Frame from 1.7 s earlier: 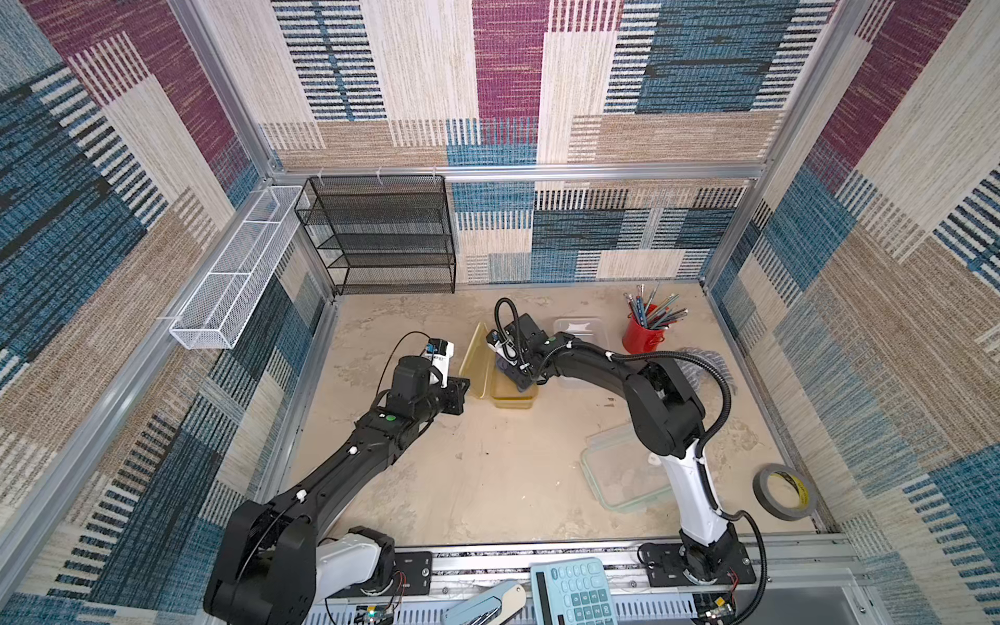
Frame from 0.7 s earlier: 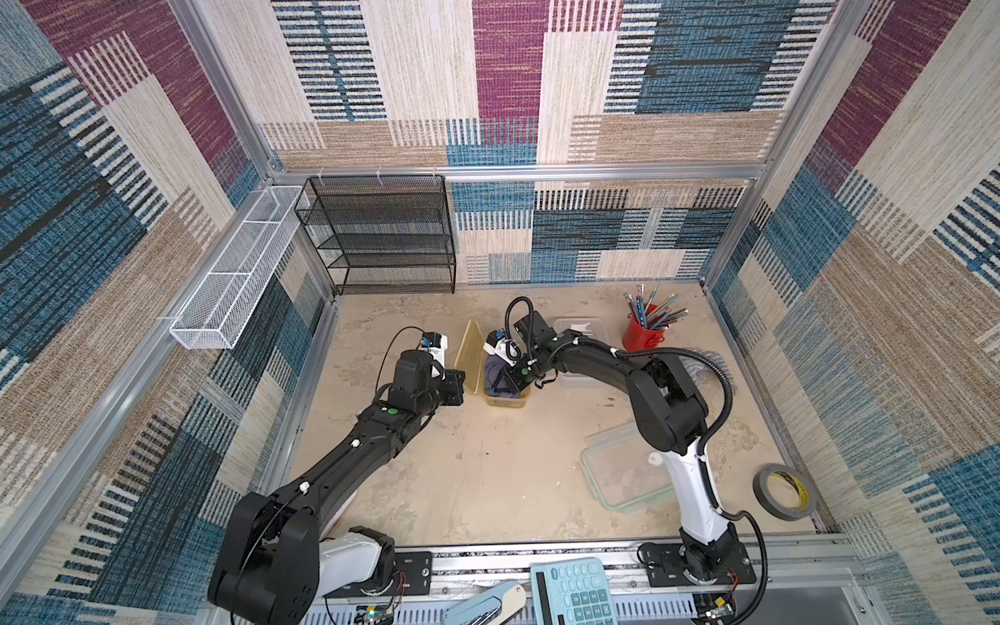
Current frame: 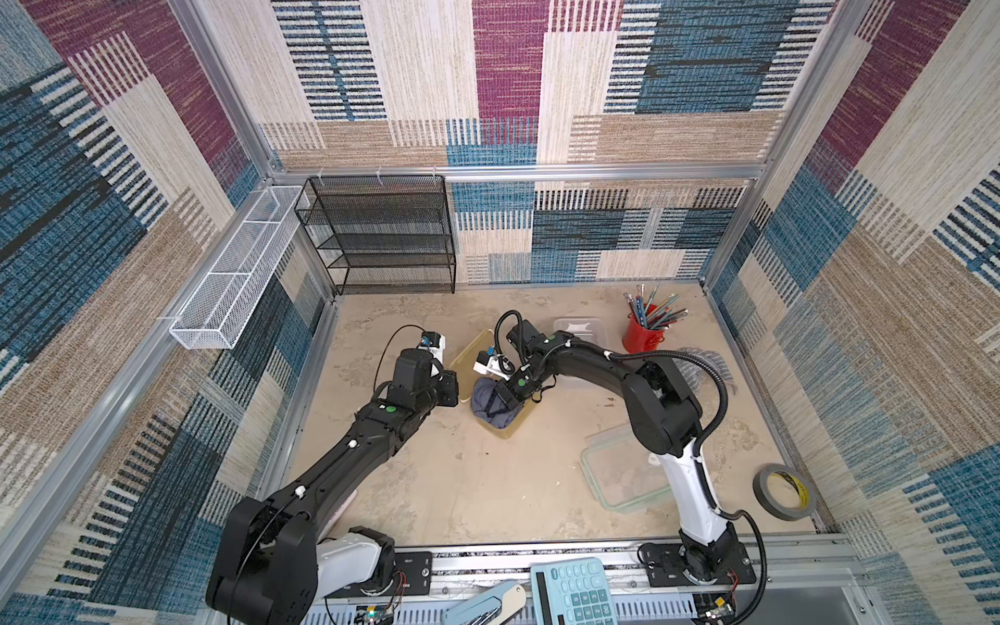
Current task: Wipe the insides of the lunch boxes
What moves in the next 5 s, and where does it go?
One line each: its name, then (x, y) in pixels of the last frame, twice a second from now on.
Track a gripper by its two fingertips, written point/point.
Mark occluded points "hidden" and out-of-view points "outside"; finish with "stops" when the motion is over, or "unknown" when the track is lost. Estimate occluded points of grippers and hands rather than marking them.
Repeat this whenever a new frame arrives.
yellow lunch box with hinged lid: (495, 386) (494, 387) (492, 387) (493, 383) (494, 378) (495, 372) (488, 369) (483, 369) (484, 372) (489, 373) (497, 377)
dark blue-grey cloth: (497, 402) (495, 405) (495, 405) (503, 390) (509, 376) (509, 366) (498, 367) (488, 375) (493, 380) (503, 374) (509, 353)
robot's right gripper: (485, 416)/(487, 415) (492, 429)/(494, 428) (494, 429)/(496, 427) (508, 404)/(511, 401) (517, 387)/(521, 383) (516, 371)/(520, 368) (488, 376)/(491, 375) (475, 389)/(478, 388) (486, 400)/(489, 398) (510, 384)/(514, 381) (512, 351)/(516, 347)

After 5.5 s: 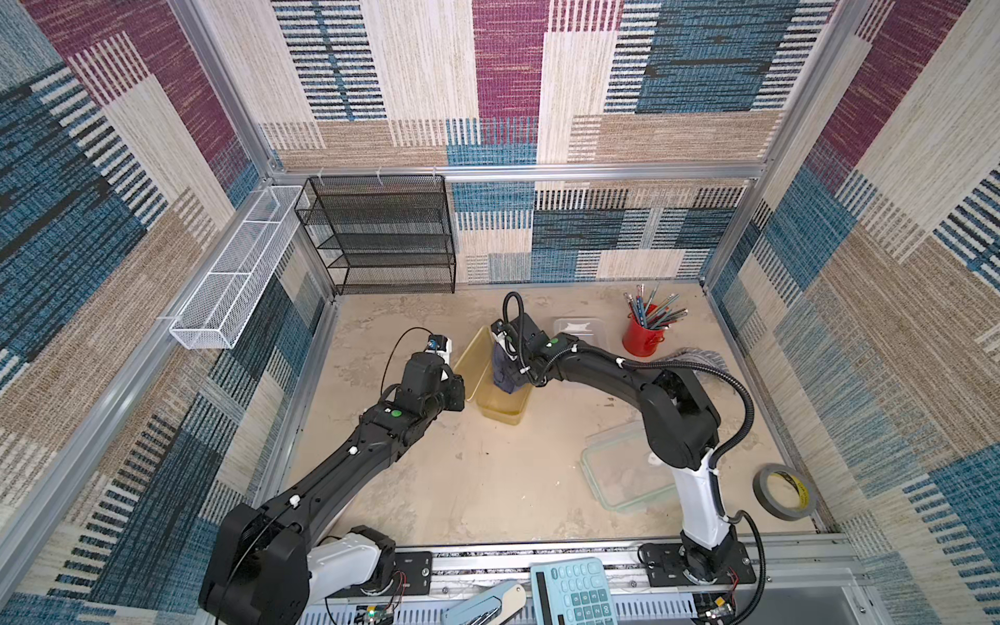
yellow lunch box with hinged lid: (494, 378) (495, 378) (496, 384) (497, 391) (494, 389) (493, 385) (490, 384) (485, 384) (486, 383) (481, 382) (470, 374)
dark blue-grey cloth: (508, 366) (514, 377) (504, 393) (494, 409) (492, 408) (502, 394) (498, 391) (487, 398) (491, 394) (492, 370) (503, 353)
robot's left gripper: (452, 378)/(458, 379) (454, 374)/(460, 374) (450, 373)/(456, 373) (449, 373)/(454, 373) (445, 373)/(451, 373) (446, 376)/(451, 376) (446, 375)/(452, 375) (442, 376)/(447, 376) (442, 376)/(447, 376) (437, 375)/(442, 375) (420, 369)/(425, 368)
robot's right gripper: (518, 368)/(521, 365) (524, 381)/(528, 377) (514, 395)/(518, 392) (492, 427)/(495, 425) (493, 423)/(496, 421) (515, 398)/(519, 394) (507, 396)/(511, 393) (479, 411)/(483, 409) (490, 413)/(493, 410) (492, 376)/(495, 373) (507, 360)/(511, 356)

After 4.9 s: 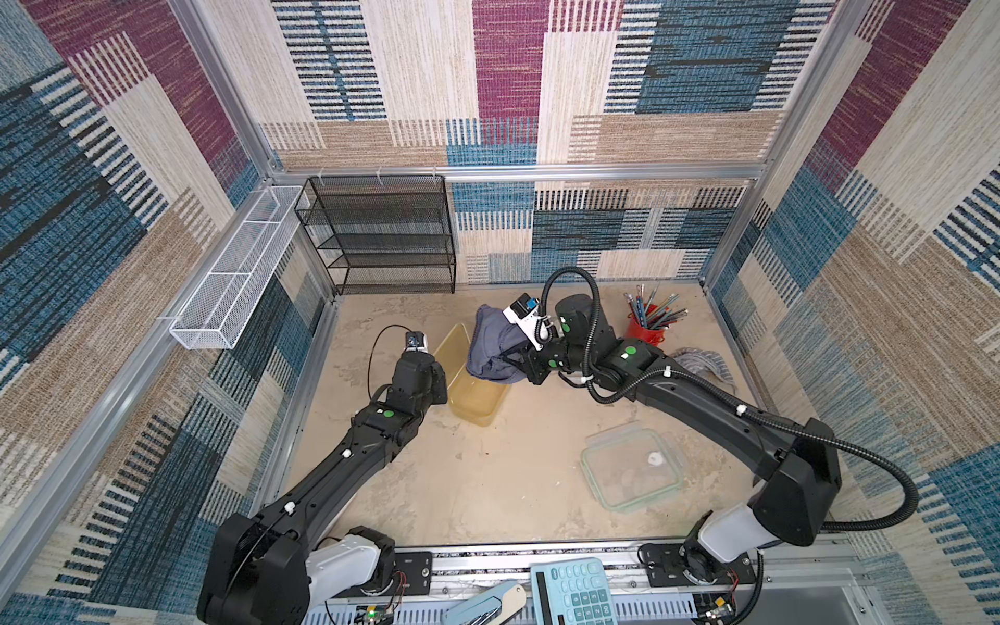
yellow lunch box with hinged lid: (472, 378) (464, 359) (472, 363) (472, 365) (471, 366) (470, 366) (469, 366) (456, 362) (441, 361) stops
dark blue-grey cloth: (498, 344) (522, 389) (524, 407) (526, 410) (532, 412) stops
robot's left gripper: (425, 372)/(431, 371) (415, 358)/(421, 357) (426, 361)/(431, 360) (425, 364)/(433, 362) (422, 364)/(436, 361) (421, 369)/(440, 365) (422, 372)/(446, 368) (429, 369)/(454, 368) (417, 375)/(445, 371) (363, 399)/(396, 384) (347, 412)/(383, 397)
robot's right gripper: (502, 356)/(505, 352) (525, 398)/(529, 395) (529, 416)/(533, 414) (525, 425)/(542, 414) (519, 413)/(548, 395) (533, 397)/(564, 379) (559, 387)/(592, 370) (594, 375)/(632, 362) (611, 370)/(651, 361) (640, 374)/(683, 373) (644, 372)/(686, 375)

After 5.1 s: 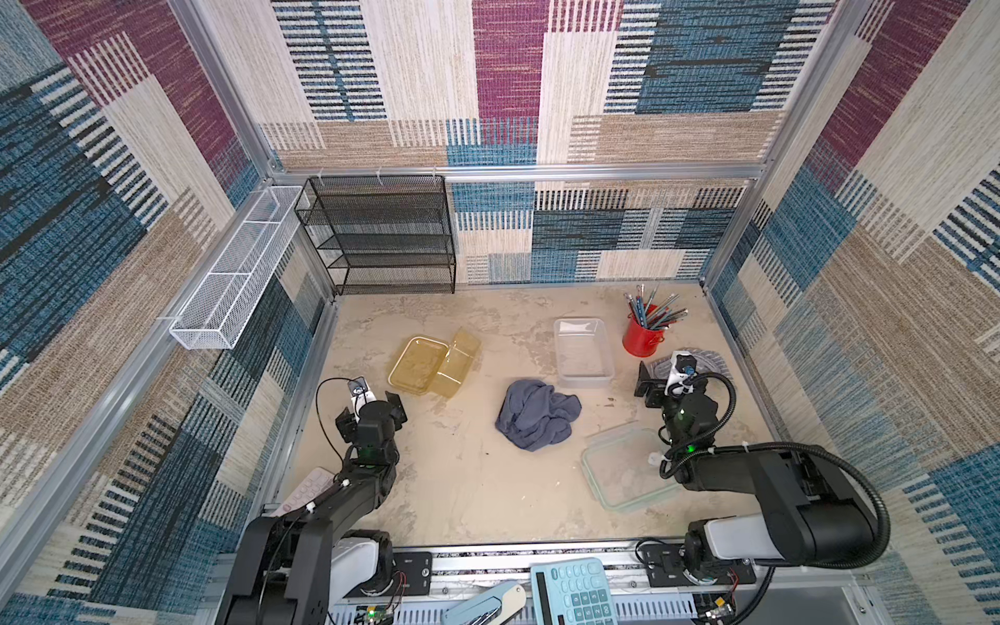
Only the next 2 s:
robot's left gripper: (348, 409)/(385, 394) (371, 381)/(408, 376) stops

